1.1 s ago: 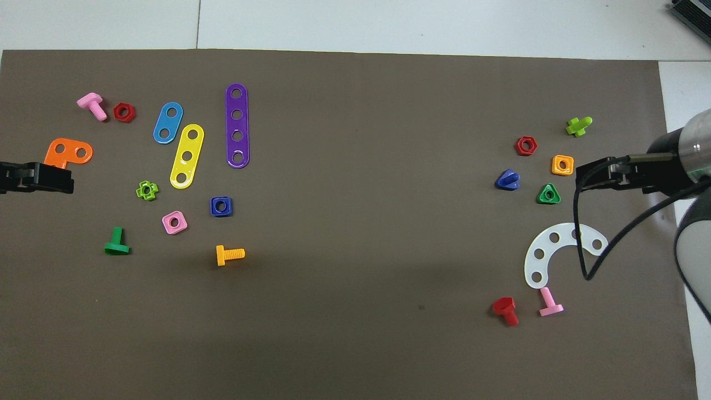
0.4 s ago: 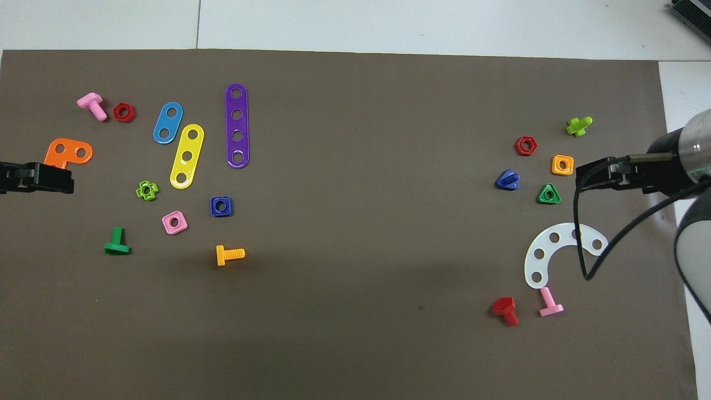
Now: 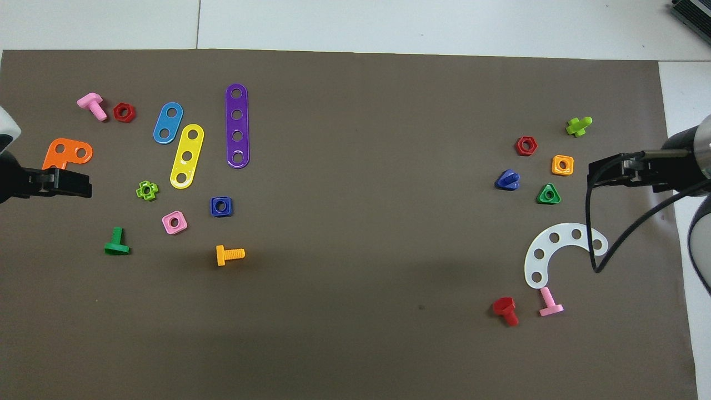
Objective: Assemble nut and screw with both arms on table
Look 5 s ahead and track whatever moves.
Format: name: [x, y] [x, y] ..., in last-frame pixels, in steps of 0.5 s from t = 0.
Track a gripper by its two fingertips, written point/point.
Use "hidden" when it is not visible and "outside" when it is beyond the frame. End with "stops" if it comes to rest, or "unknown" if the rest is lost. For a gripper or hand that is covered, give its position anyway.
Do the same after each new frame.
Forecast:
blue square nut: [221, 207] [221, 207] [221, 207] [221, 207] [221, 210] [219, 212] [214, 196] [211, 184] [211, 175] [213, 172] [234, 171]
blue screw: [508, 180] [508, 180] [508, 180] [508, 180] [508, 180] [508, 180] [507, 180] [499, 179] [472, 171] [452, 171] hidden
robot's left gripper: [84, 189]/[25, 191] [111, 189]/[57, 191] [189, 185]/[148, 192] [227, 194]/[192, 203] [230, 197]/[206, 203] [229, 206]/[210, 210] [223, 183]/[203, 187] [220, 173]/[200, 177] [221, 165]/[200, 170] [225, 160]/[204, 166] [246, 163]/[226, 170]
robot's right gripper: [654, 184]/[592, 182] [614, 175]/[560, 174] [569, 161]/[526, 162] [547, 163]/[511, 166] [528, 167]/[496, 170] [523, 170]/[497, 173] [520, 174]/[500, 176] [515, 179]/[507, 180] [487, 165]/[479, 166] [402, 183]/[394, 181] [371, 200]/[364, 198]

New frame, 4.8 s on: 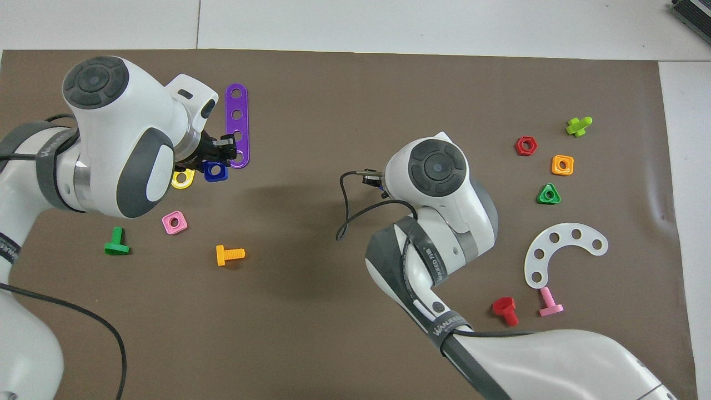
blue square nut: [216, 170] [267, 173] [292, 172] [322, 178] hidden hidden hidden hidden [361, 210] stops
robot's left gripper: [234, 162]/[213, 167] [278, 161]/[258, 168] [303, 157]/[283, 165] [350, 175]/[331, 182] [367, 190]/[348, 195] [372, 194]/[353, 199] [369, 200]/[350, 205] [372, 198]/[347, 205] [354, 183]/[314, 194] [228, 185]/[178, 191] [135, 210]/[81, 215]
robot's right gripper: [378, 195]/[370, 193] [370, 206]/[361, 204] [393, 199]/[356, 187] [465, 185]/[420, 173] [563, 185]/[512, 178] [611, 180]/[558, 173] [632, 173]/[576, 166] [632, 181]/[576, 176] [644, 184]/[585, 180] stops

